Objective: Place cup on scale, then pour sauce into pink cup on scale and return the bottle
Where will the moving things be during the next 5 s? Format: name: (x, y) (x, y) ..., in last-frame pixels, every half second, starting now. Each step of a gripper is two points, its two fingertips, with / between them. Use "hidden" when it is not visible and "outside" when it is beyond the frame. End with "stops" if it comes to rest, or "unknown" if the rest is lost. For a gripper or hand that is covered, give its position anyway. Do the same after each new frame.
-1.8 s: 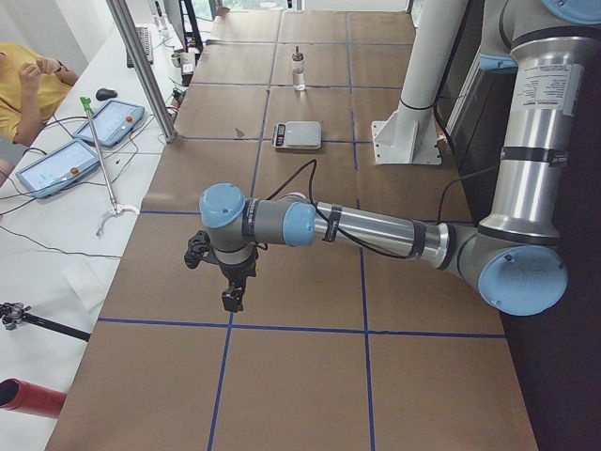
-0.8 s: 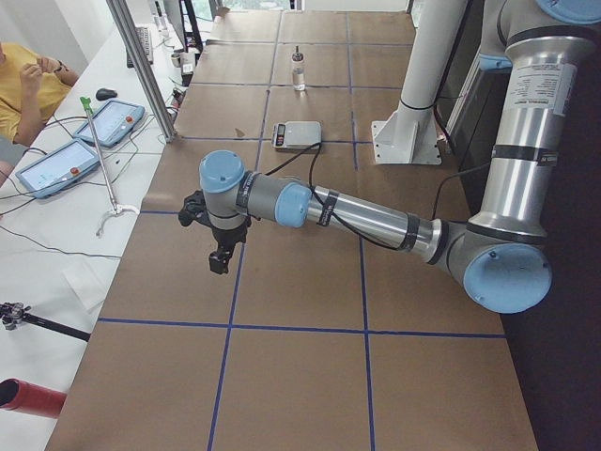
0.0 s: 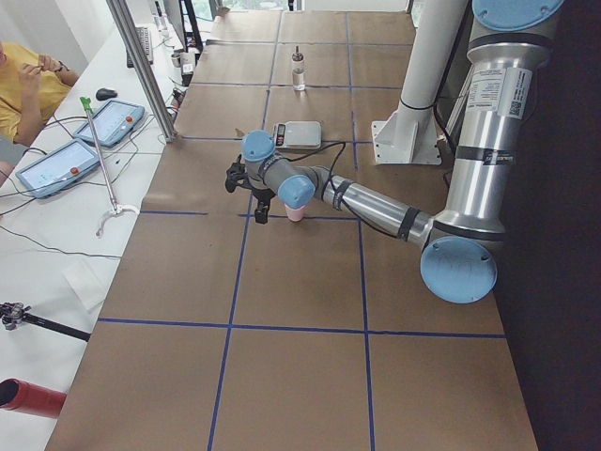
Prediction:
pink cup: (295, 207) (295, 207) (295, 207) (295, 205) (295, 191) (293, 143) (295, 121) stops
robot's left gripper: (264, 221)/(272, 197) (285, 218)/(290, 196) (292, 219)/(297, 199) (296, 218)/(298, 205) (294, 198)/(294, 197) (290, 142)/(290, 141) (302, 124)/(302, 124) (305, 126)/(305, 126) (304, 125)/(303, 125) (305, 126)/(303, 116) (297, 114)/(294, 101)

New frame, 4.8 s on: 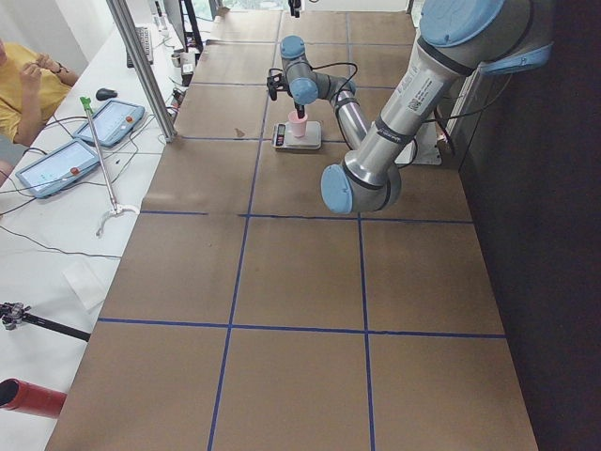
robot's left gripper: (302, 118)/(299, 106) (290, 113)/(288, 99) (284, 114)/(282, 100) (274, 116)/(273, 101) (264, 123)/(264, 108) stops
robot's right gripper: (299, 18)/(295, 17) (300, 27)/(296, 23) (309, 44)/(306, 39) (315, 64)/(313, 56) (312, 74)/(312, 65) (304, 71)/(305, 60) (303, 74)/(303, 64) (304, 75)/(304, 65) (304, 77)/(304, 66) (301, 77)/(301, 66) (298, 77)/(298, 67)

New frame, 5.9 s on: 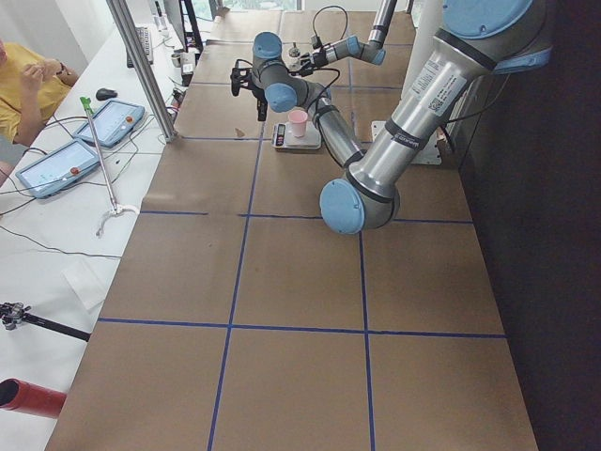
clear sauce bottle with spout: (296, 68) (294, 70) (292, 73) (293, 75) (294, 77) (296, 79) (300, 79) stops
robot's right gripper: (292, 74)/(292, 67) (289, 80)/(287, 72) (285, 86)/(284, 75) (286, 87)/(285, 74) (289, 90)/(287, 76) (293, 82)/(290, 67) (296, 77)/(293, 63) (295, 75)/(293, 61) stops

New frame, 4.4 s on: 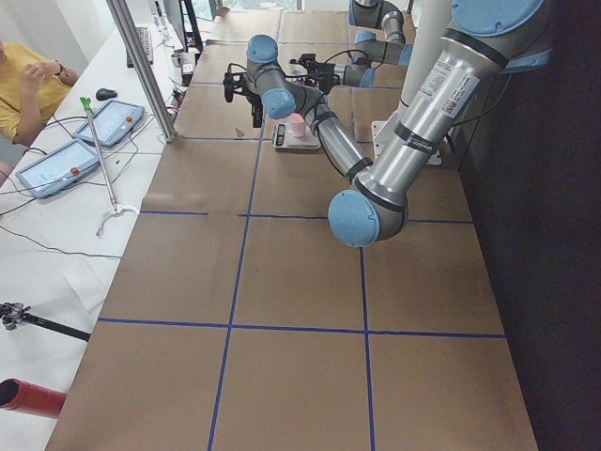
clear sauce bottle with spout: (304, 80) (304, 79) (304, 79) (306, 80) (306, 78) (298, 67) (295, 69) stops
robot's left gripper: (256, 127)/(256, 110) (259, 127)/(259, 111) (258, 124)/(258, 107) (258, 121)/(258, 104) (257, 118)/(258, 101) (257, 115)/(257, 97) (256, 112)/(257, 94) (256, 111)/(257, 93) (256, 110)/(256, 93) (251, 118)/(252, 101) (229, 151)/(235, 135)
robot's right gripper: (293, 73)/(291, 61) (292, 72)/(290, 59) (294, 77)/(293, 62) (299, 92)/(297, 77) (298, 86)/(298, 75) (295, 75)/(297, 66) (291, 75)/(293, 67) (291, 81)/(293, 73) (292, 82)/(294, 74) (294, 81)/(296, 70) (302, 73)/(304, 63)

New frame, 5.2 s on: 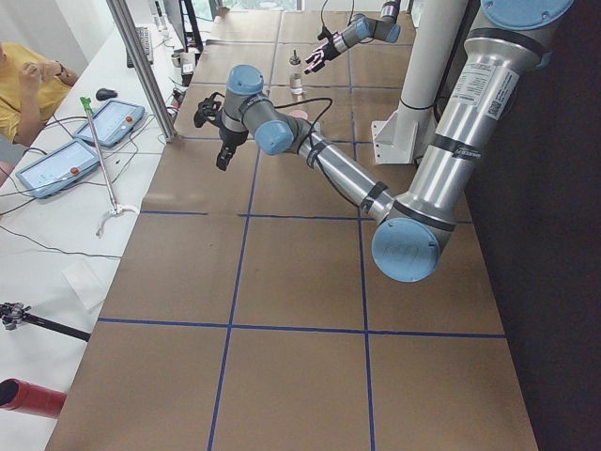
robot's left gripper: (223, 170)/(231, 154) (215, 204)/(228, 189) (213, 245)/(228, 228) (216, 277)/(231, 258) (218, 306)/(235, 278) (235, 309)/(245, 277) (230, 305)/(243, 274) (236, 314)/(249, 284) stops
robot's right gripper: (306, 72)/(308, 62) (320, 68)/(321, 59) (324, 62)/(323, 53) (313, 45)/(311, 36) (297, 27)/(295, 17) (295, 15)/(293, 8) (296, 13)/(294, 6) (294, 12)/(293, 6) stops

